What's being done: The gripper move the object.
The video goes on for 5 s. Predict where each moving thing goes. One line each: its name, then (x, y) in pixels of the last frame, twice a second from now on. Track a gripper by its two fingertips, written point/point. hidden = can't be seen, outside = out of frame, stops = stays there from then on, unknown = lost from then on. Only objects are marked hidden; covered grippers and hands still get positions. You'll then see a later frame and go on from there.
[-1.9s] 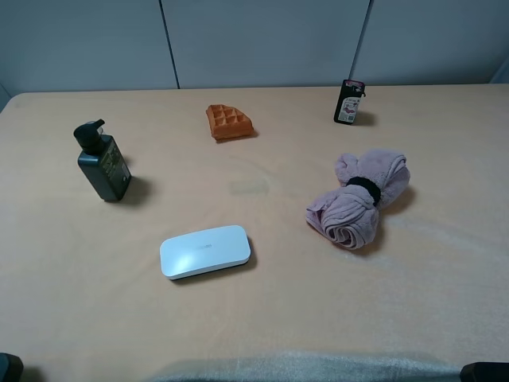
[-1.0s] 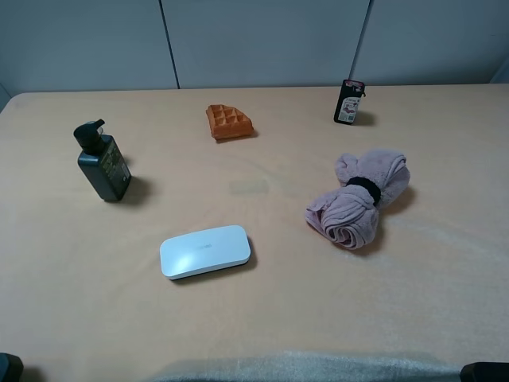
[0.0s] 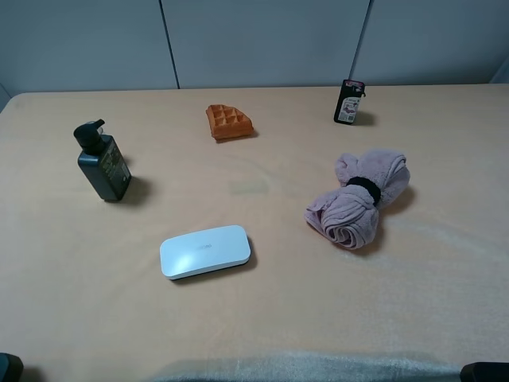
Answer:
black robot gripper: outside outside outside outside outside (398, 119)/(472, 141) (375, 143)/(443, 165) (355, 163)/(419, 186) (344, 174)/(404, 198) (332, 185)/(389, 209) (332, 188)/(388, 211)

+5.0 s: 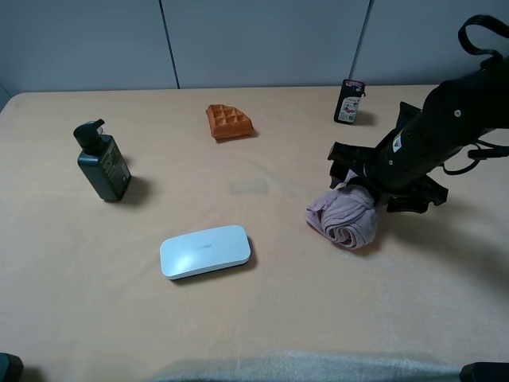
rolled purple towel with black band: (360, 198) (360, 199) (358, 200) (371, 139) (435, 85) (469, 37) (464, 12) (439, 48) (427, 85) (409, 104) (404, 111)
black robot gripper: (332, 188)/(388, 211) (346, 192)/(374, 206) (347, 195)/(363, 202) (355, 136)/(370, 143) (416, 84)/(432, 91) (451, 35)/(469, 40) outside (422, 51)/(437, 54) (411, 85)/(425, 89) (394, 104)/(409, 108) (389, 110)/(404, 113)

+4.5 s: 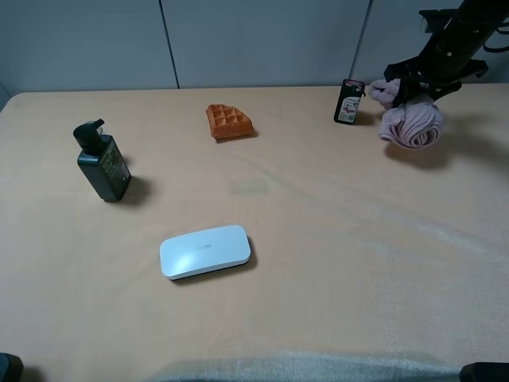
rolled purple towel with black band: (408, 105) (404, 111) (399, 118) (396, 123) stops
black robot gripper: (394, 104)/(408, 108) (389, 110)/(403, 114) (385, 116)/(399, 119) (381, 118)/(399, 121) (383, 105)/(417, 107) (385, 92)/(435, 93) (396, 63)/(453, 65) outside outside outside outside

